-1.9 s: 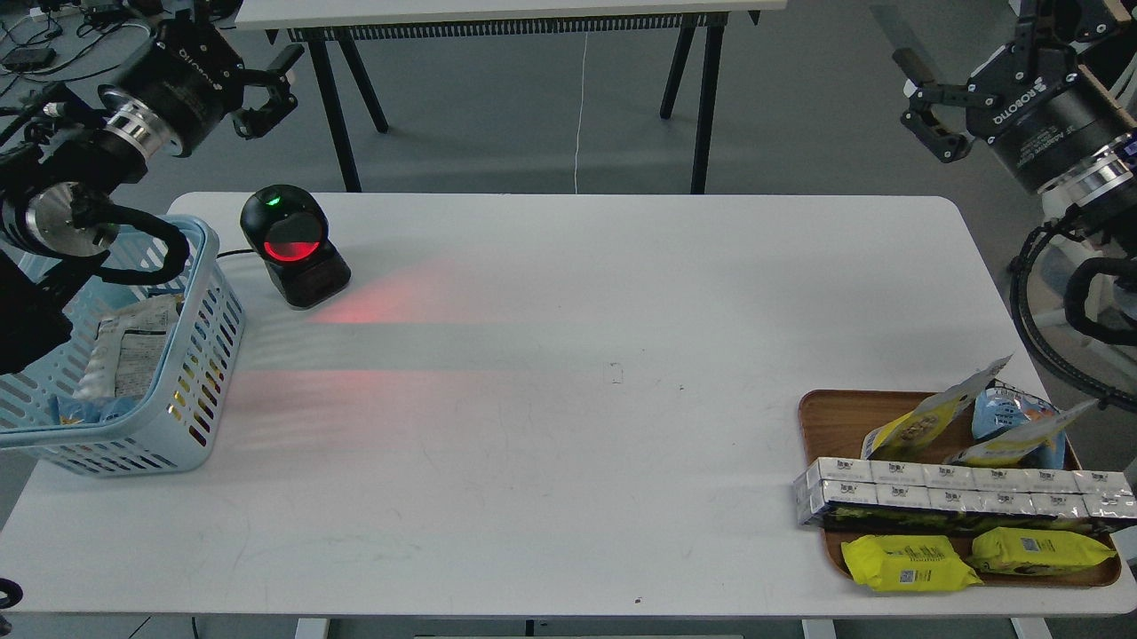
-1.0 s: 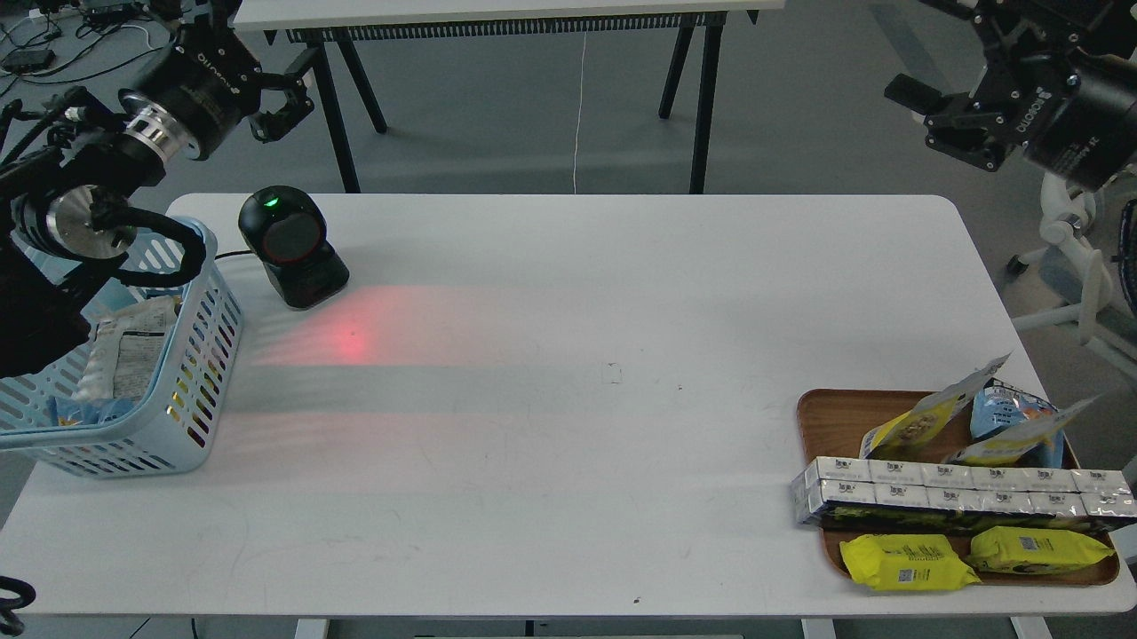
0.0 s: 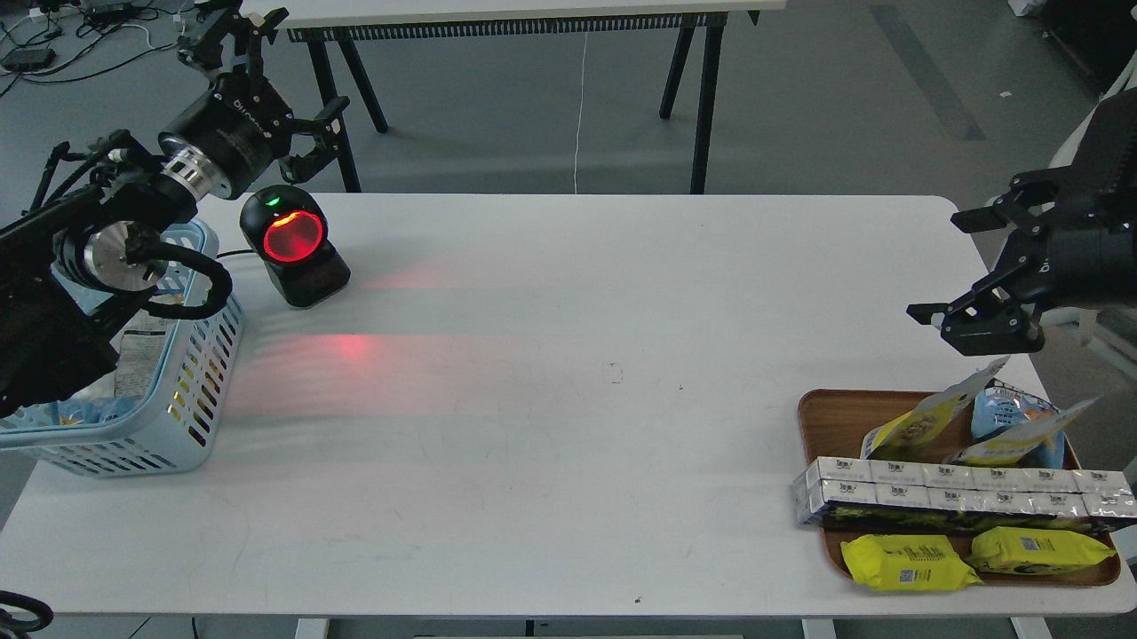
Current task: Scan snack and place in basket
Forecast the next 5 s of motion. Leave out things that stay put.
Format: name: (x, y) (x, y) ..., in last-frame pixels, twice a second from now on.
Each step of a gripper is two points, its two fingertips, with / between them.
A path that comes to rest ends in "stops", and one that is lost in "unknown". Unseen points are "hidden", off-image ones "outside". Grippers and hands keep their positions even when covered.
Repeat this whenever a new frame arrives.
yellow and white snack pouch: (929, 417) (929, 417) (929, 417) (929, 417) (927, 419) (920, 417) (908, 412) (899, 389) (752, 290) (569, 378) (519, 423)
robot's left gripper: (298, 28)/(350, 108) (313, 46)/(363, 124) (317, 55)/(366, 132) (315, 76)/(363, 150) (309, 92)/(357, 164) (307, 100)/(354, 172) (308, 101)/(355, 172) (309, 102)/(356, 173) (309, 105)/(356, 175) (285, 81)/(338, 153) (289, 93)/(342, 164)
robot's right gripper: (916, 301)/(959, 216) (952, 351)/(992, 269) (953, 404)/(987, 325) (934, 429)/(962, 351) (916, 403)/(943, 328) (923, 399)/(944, 348) (920, 382)/(924, 371) (911, 354)/(911, 354) (779, 262)/(779, 262) (549, 336)/(549, 336) (505, 408)/(504, 391)

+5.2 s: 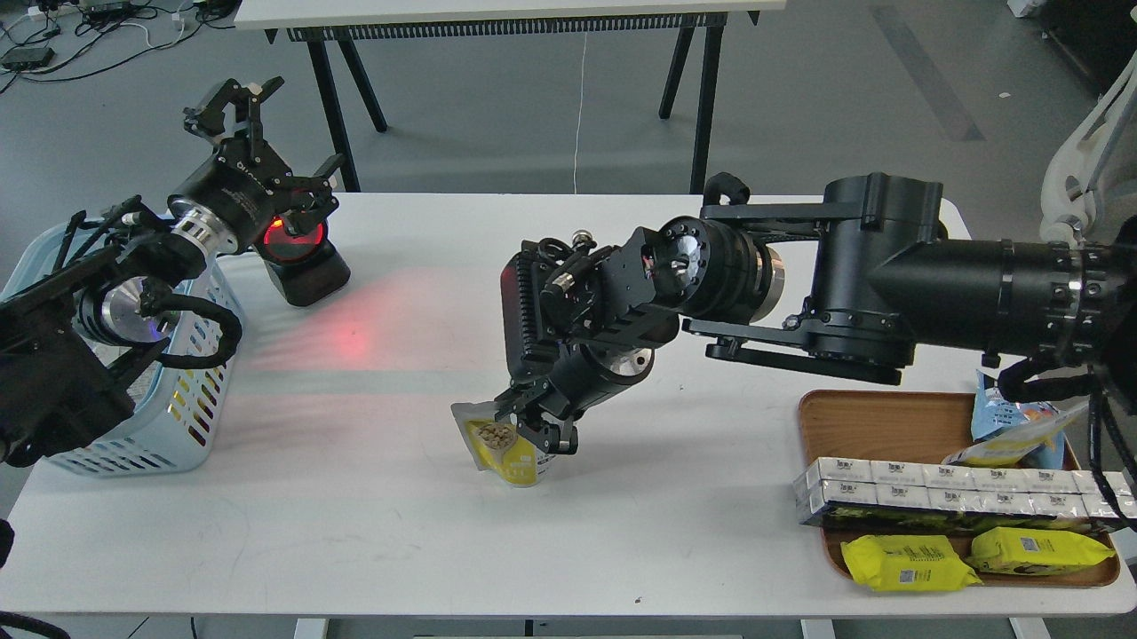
robot's left gripper: (293, 94)/(345, 165) (249, 79)/(307, 148) (186, 43)/(258, 111) (113, 3)/(211, 60) outside outside outside (696, 169)/(625, 136) (567, 351)/(538, 266) (489, 424)/(470, 345) (504, 451)/(483, 383)
robot's right gripper: (504, 428)/(501, 377) (443, 301)/(469, 218) outside outside outside outside outside/(1005, 38) outside/(1007, 61) outside/(1001, 77) stops

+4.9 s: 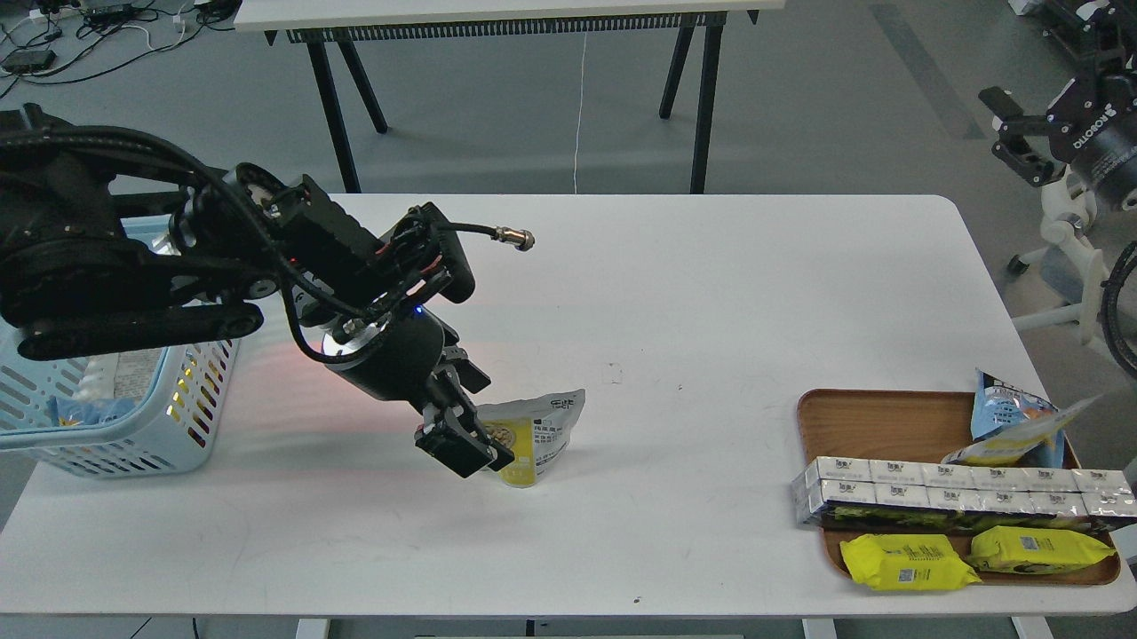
yellow and white snack pouch: (519, 433) (521, 433) (515, 437) (445, 360) (352, 255) (342, 238) (143, 122) (11, 178) (42, 262) (99, 331) (94, 332)
robot's left gripper: (501, 448)/(480, 378) (516, 440)/(509, 418) (499, 419)/(499, 419) (441, 325)/(441, 325) (309, 224)/(309, 224) (305, 234)/(305, 234) (125, 80)/(125, 80) outside outside (66, 334)/(63, 332) (87, 296)/(48, 274)
robot's right gripper: outside/(998, 74) outside/(1002, 77) outside/(1016, 74) outside/(1031, 69) outside/(1020, 63) outside/(1011, 67) outside/(994, 76) outside/(973, 82) outside/(965, 85) stops

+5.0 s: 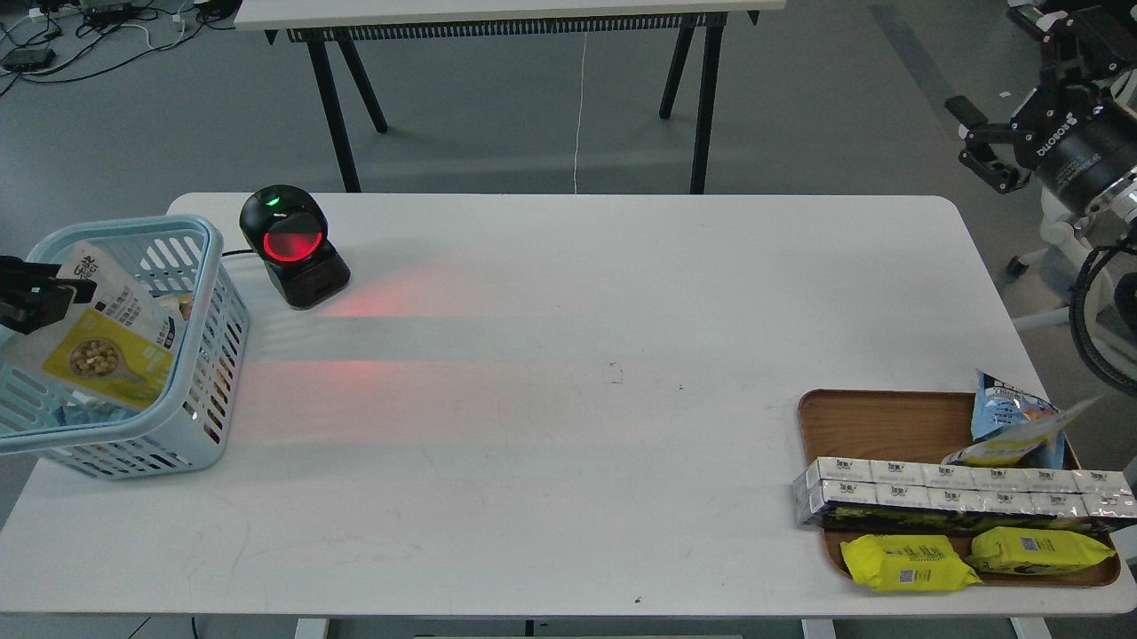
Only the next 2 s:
robot's left gripper: (88, 295)/(44, 271) (184, 105)/(128, 112) outside outside/(215, 36) (199, 1)/(242, 84)
robot's right gripper: outside/(962, 84) outside/(960, 67) outside outside outside/(898, 8)

